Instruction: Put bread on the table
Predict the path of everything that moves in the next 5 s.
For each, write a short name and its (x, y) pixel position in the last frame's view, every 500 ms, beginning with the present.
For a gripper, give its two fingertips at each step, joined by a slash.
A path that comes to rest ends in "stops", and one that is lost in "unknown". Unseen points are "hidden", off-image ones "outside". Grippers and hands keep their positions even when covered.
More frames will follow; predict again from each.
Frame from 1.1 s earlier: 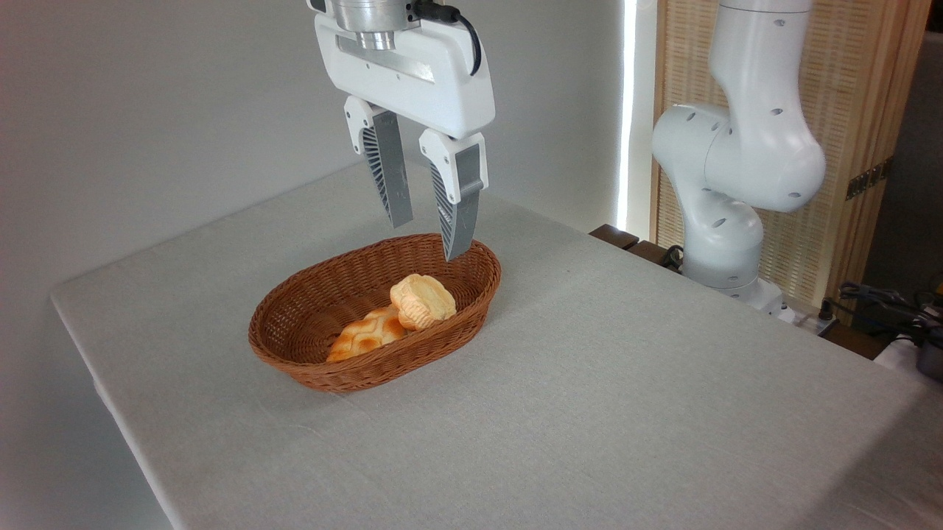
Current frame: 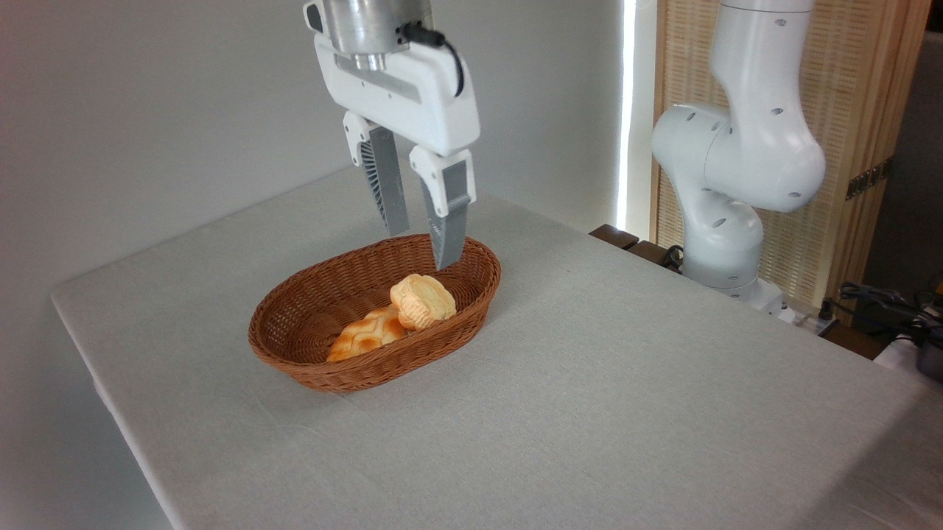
round pale puff bread: (423, 303) (426, 304) (430, 305) (444, 307) (467, 312) (490, 316) (505, 326) (495, 342) (471, 361) stops
robot gripper: (398, 234)/(446, 268) (396, 273)/(425, 303) (408, 298)/(427, 319) (424, 303)/(440, 319) (446, 304)/(460, 318) (467, 306)/(481, 317) (483, 316)/(496, 327) (480, 315)/(502, 333) (467, 302)/(504, 330) (393, 225)/(443, 252) (376, 230)/(429, 258)

